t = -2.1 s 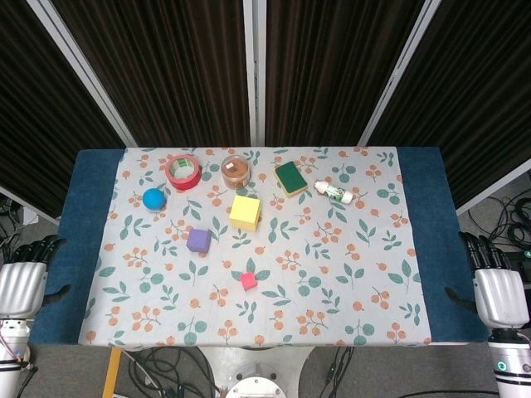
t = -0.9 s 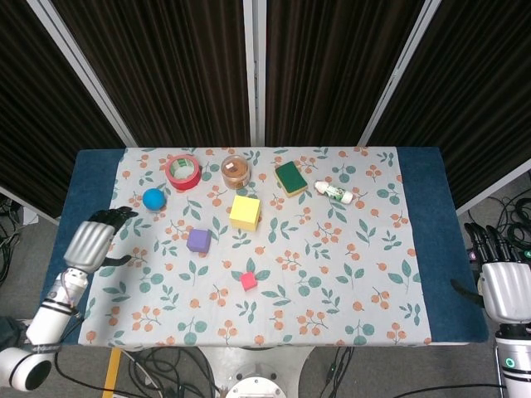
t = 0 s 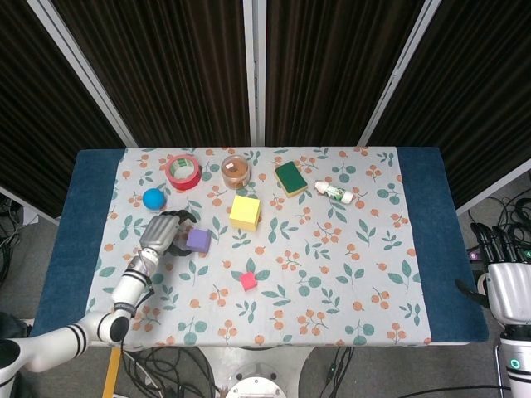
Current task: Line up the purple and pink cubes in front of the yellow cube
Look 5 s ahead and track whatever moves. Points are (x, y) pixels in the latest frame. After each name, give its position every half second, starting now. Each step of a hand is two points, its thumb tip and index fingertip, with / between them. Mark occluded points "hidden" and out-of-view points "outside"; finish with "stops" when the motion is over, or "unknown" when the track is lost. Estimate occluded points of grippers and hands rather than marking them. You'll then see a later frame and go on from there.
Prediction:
purple cube: (198, 240) (201, 238) (226, 246) (236, 244) (235, 244) (235, 244) (235, 244) (235, 243) (236, 240) (238, 237) (239, 236)
left robot hand: (191, 251)/(196, 221) (197, 249)/(198, 227) (221, 256)/(225, 233) (230, 255)/(235, 231) (232, 257)/(238, 229) (233, 257)/(244, 220) (237, 259)/(260, 219) (234, 255)/(263, 220) (234, 250)/(265, 214) (235, 246)/(267, 210) (233, 244)/(264, 210)
right robot hand: (455, 280)/(471, 224) (457, 281)/(474, 224) (463, 284)/(481, 227) (465, 284)/(482, 228) (464, 284)/(482, 228) (464, 287)/(484, 230) (467, 288)/(487, 232) (469, 288)/(490, 231) (470, 287)/(491, 231) (472, 287)/(494, 231) (473, 287)/(495, 231)

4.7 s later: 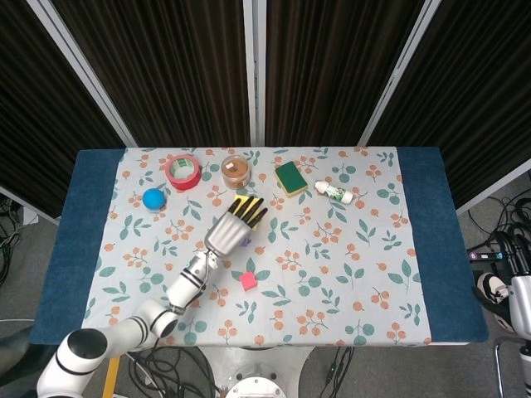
pink cube: (248, 280) (248, 280) (248, 280) (248, 280) (248, 280) (248, 280) (248, 280) (248, 280) (248, 280) (247, 275) (246, 261)
left robot hand: (236, 245)/(267, 209) (231, 243)/(262, 211) (230, 238)/(257, 203) (230, 235)/(257, 198) (231, 235)/(258, 196) (229, 243)/(253, 203) (229, 275)/(256, 246) (236, 288)/(261, 270) (241, 285)/(262, 271) (240, 280)/(261, 266) (240, 266)/(262, 253)
right robot hand: (473, 287)/(495, 231) (474, 287)/(495, 231) (474, 287)/(496, 232) (474, 288)/(497, 232) (476, 289)/(499, 233) (473, 289)/(496, 234) (469, 291)/(491, 235) (472, 294)/(495, 239) (475, 296)/(500, 241) (477, 297)/(503, 243) (478, 298)/(505, 244)

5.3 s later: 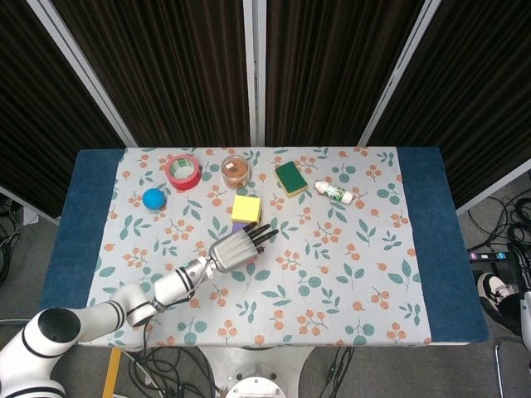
left robot hand: (241, 260)/(264, 249) (237, 257)/(260, 246) (236, 256)/(261, 245) (241, 263)/(270, 239) (254, 265)/(287, 232) (248, 260)/(282, 233) (244, 256)/(278, 232) (242, 254)/(277, 230) (244, 254)/(278, 230) (240, 256)/(271, 226) (182, 258)/(195, 213)
right robot hand: (480, 298)/(508, 245) (480, 298)/(508, 245) (480, 298)/(508, 245) (479, 298)/(507, 245) (480, 298)/(509, 245) (481, 298)/(511, 246) (482, 299)/(512, 248) (481, 299)/(511, 247) (482, 300)/(512, 248) (481, 299)/(511, 247) (469, 296)/(492, 244)

